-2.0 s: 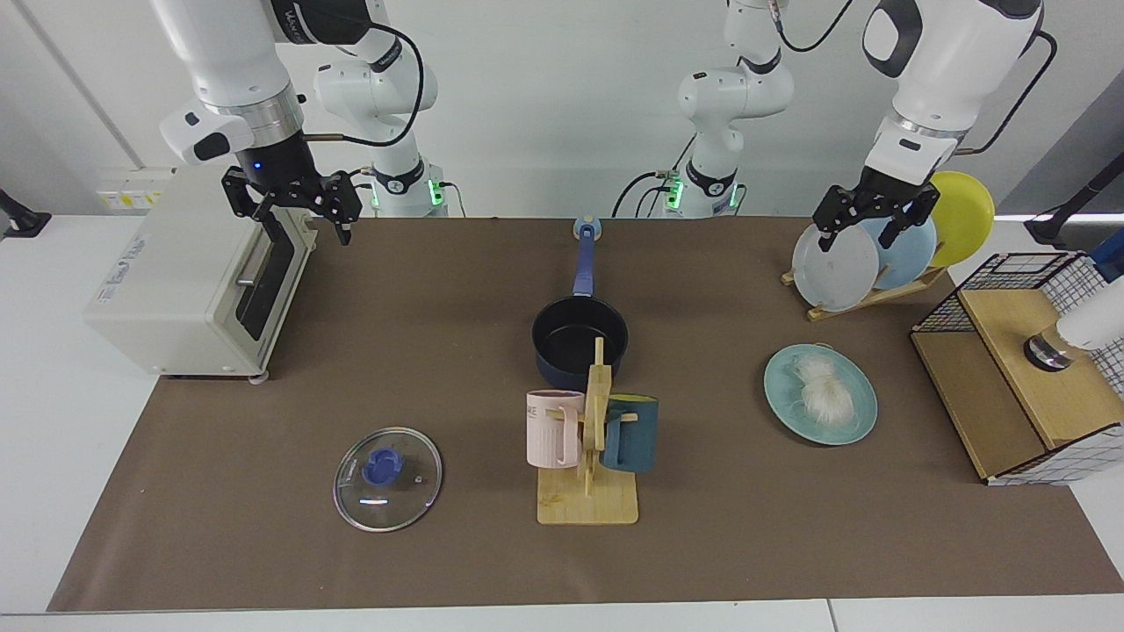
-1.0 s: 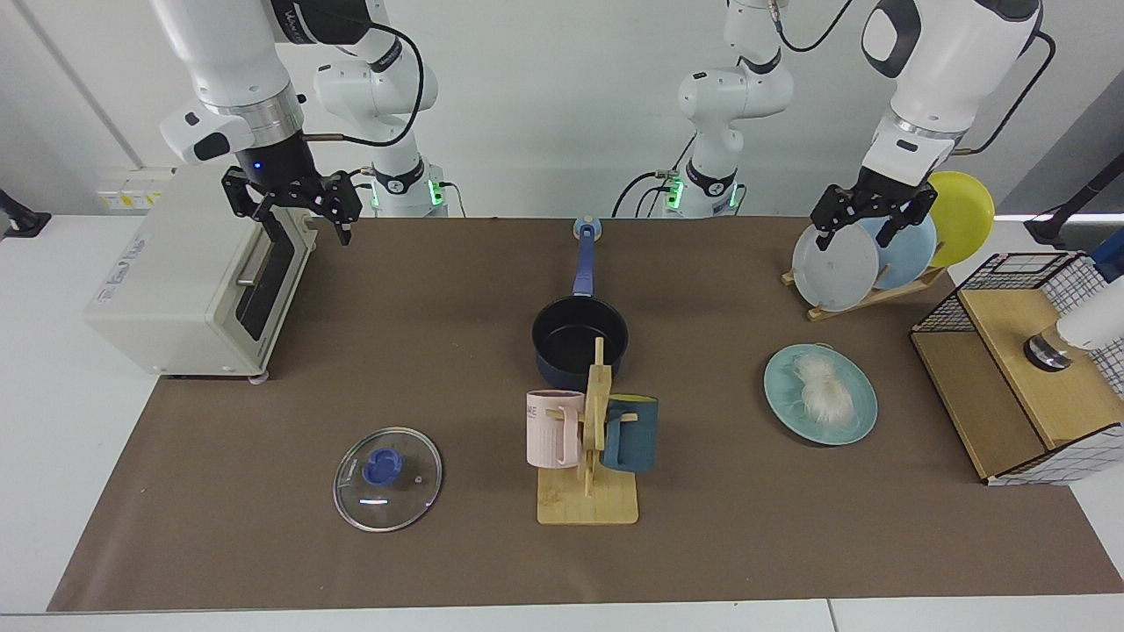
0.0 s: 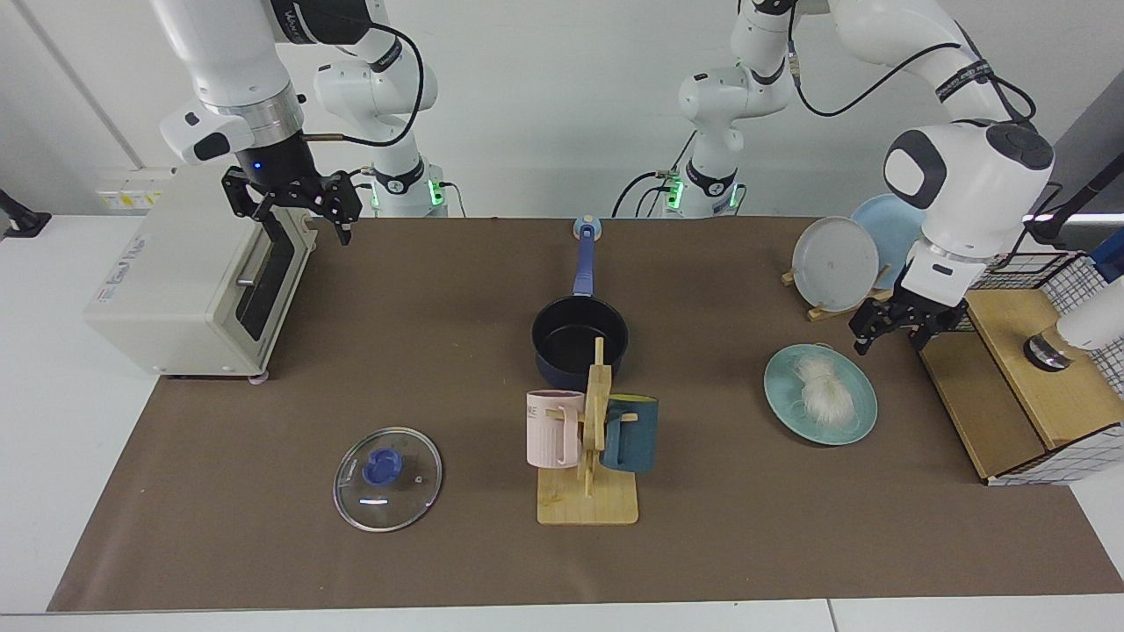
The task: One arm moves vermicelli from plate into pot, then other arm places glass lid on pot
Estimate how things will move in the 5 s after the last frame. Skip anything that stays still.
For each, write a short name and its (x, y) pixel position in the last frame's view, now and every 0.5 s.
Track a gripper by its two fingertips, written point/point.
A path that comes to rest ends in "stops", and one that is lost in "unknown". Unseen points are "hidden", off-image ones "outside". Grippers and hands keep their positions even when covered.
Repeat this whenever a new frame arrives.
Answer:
white vermicelli bundle: (822, 390) (822, 390) (822, 390) (824, 392) (819, 386) (793, 343) (672, 310) (604, 323) (580, 340) stops
robot's left gripper: (862, 351)/(913, 346) (830, 390)/(877, 385) (809, 396)/(853, 391) (810, 401)/(842, 396) (810, 404)/(828, 402) (792, 349)/(813, 348) (646, 301)/(666, 300) (585, 321)/(604, 322) (572, 338)/(590, 339) (563, 339)/(593, 340) (611, 322)/(659, 318)
robot's right gripper: (281, 239)/(345, 242) (281, 239)/(345, 242) (281, 239)/(345, 242) (281, 239)/(345, 242) (281, 239)/(345, 242) (281, 239)/(345, 242) (287, 239)/(352, 241) (280, 237)/(345, 239) (288, 327)/(352, 330) (316, 419)/(377, 420) (334, 462)/(392, 463)

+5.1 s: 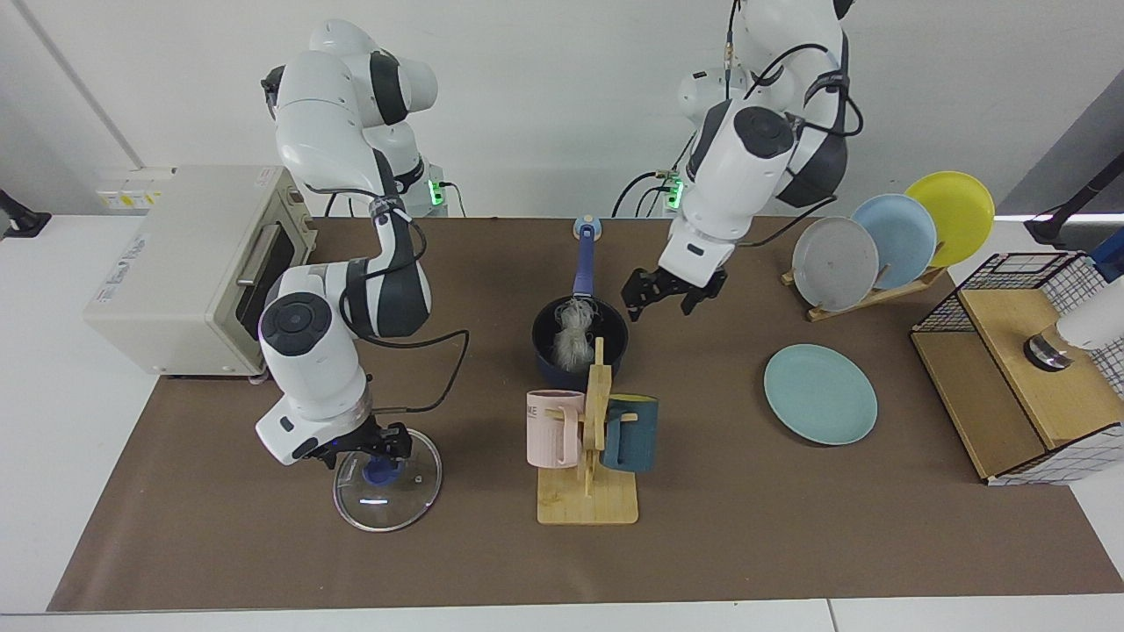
glass lid with blue knob: (388, 478) (388, 478) (388, 476) (387, 470) (397, 411) (503, 328) (568, 320) (579, 328) (586, 328) stops
robot's left gripper: (639, 316)/(687, 310) (783, 257)/(834, 251) (815, 248)/(869, 247) (817, 248)/(871, 247) (820, 249)/(875, 247) (823, 249)/(878, 246) (835, 249)/(889, 245) stops
robot's right gripper: (337, 465)/(395, 465) (360, 476)/(415, 473) (360, 479)/(406, 476) (364, 476)/(400, 472) (372, 412)/(410, 409) (487, 320)/(523, 322) (557, 314)/(589, 320) (565, 325)/(596, 330) stops

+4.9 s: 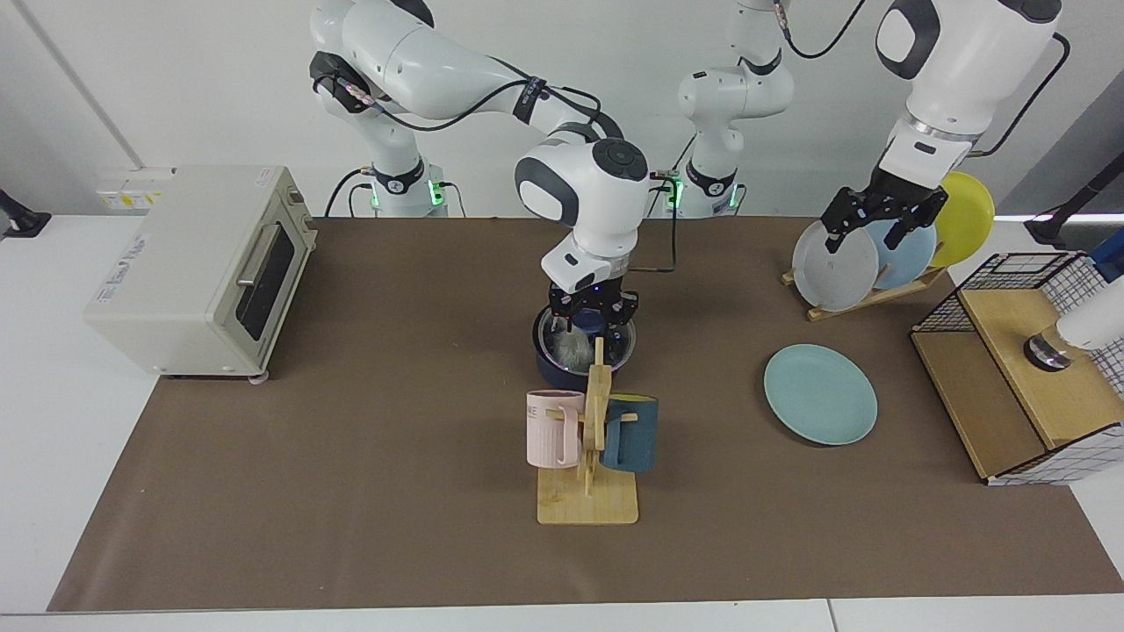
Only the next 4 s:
robot's right gripper: (572, 330)/(604, 334) (570, 326)/(602, 330) (563, 327)/(595, 331) (564, 328)/(595, 332) (553, 326)/(604, 332) (508, 302)/(566, 309) (349, 242)/(416, 248) (298, 230)/(363, 235) (296, 241)/(361, 242)

